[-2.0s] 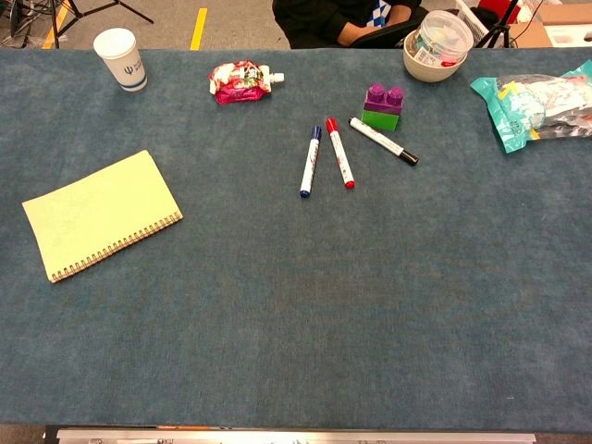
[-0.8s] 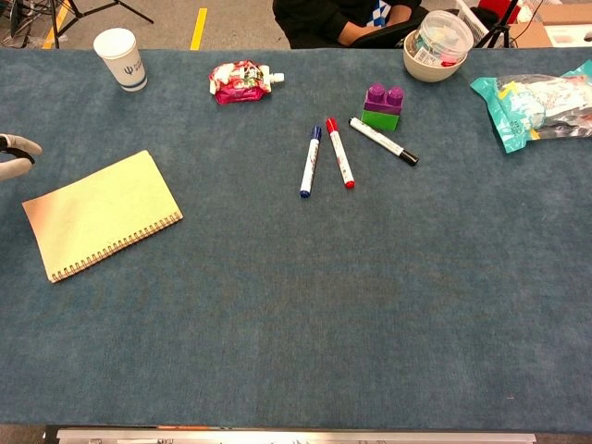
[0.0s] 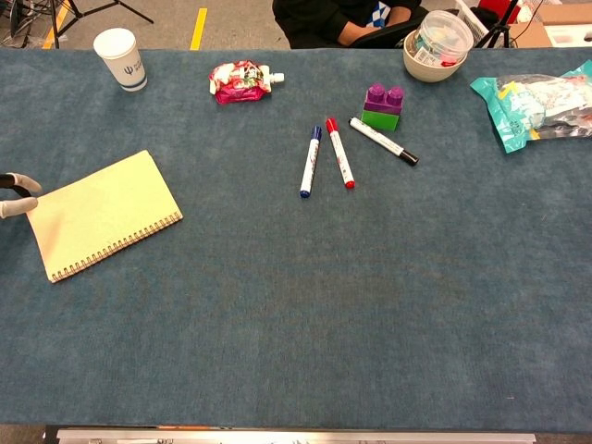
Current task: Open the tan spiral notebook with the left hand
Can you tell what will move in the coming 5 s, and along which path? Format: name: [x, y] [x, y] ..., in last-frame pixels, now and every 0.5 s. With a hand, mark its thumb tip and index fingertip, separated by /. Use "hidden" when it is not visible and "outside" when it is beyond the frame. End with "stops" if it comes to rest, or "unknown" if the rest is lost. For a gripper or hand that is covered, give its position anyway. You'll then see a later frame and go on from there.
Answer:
tan spiral notebook: [101, 214] [107, 222] [132, 235] [149, 238] [150, 239] [150, 239] [150, 239] [150, 239] [140, 240] [124, 246] [121, 247]
five-fingered robot hand: [36, 202]/[40, 191] [37, 227]/[43, 214] [49, 264]/[63, 249] [60, 247]/[80, 231] [71, 182]/[94, 167] [148, 187]/[175, 170] [194, 223]/[212, 206] [208, 229]/[220, 214] [191, 225]/[198, 208] [155, 219]/[165, 198] [78, 227]/[131, 181]

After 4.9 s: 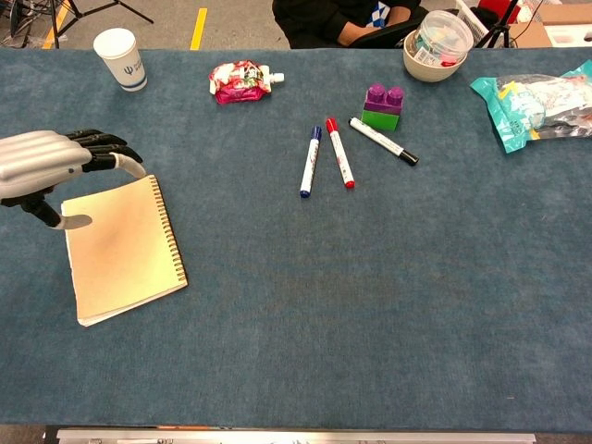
tan spiral notebook: [121, 247] [121, 247] [121, 247] [121, 247] [127, 245] [142, 238] [157, 229] [159, 228] [144, 229] [83, 234] [57, 248]
five-fingered robot hand: [91, 219]/[143, 175] [43, 249]/[95, 197] [46, 277]/[99, 229] [58, 275]/[109, 230] [75, 272]/[123, 227] [96, 264]/[140, 219] [115, 248]/[159, 210] [126, 233]/[164, 212] [110, 229]/[137, 225] [39, 225]/[70, 223] [65, 225]/[83, 214]

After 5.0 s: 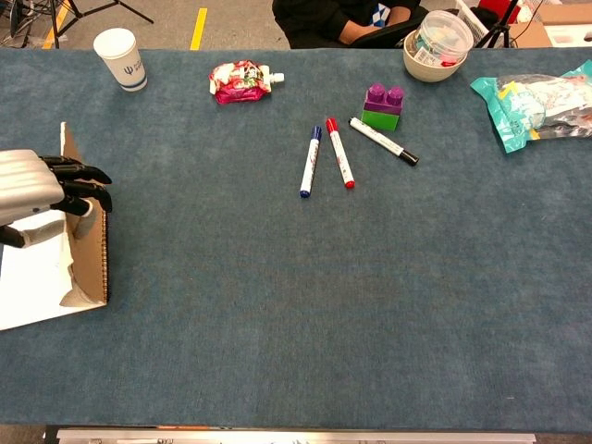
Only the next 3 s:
tan spiral notebook: [57, 248] [85, 261] [102, 263] [116, 266] [121, 267] stops
five-fingered robot hand: [65, 225]/[83, 214] [146, 253]/[162, 259] [179, 263]/[216, 259] [206, 268]/[257, 253] [199, 235]/[251, 209] [57, 189]/[91, 136] outside

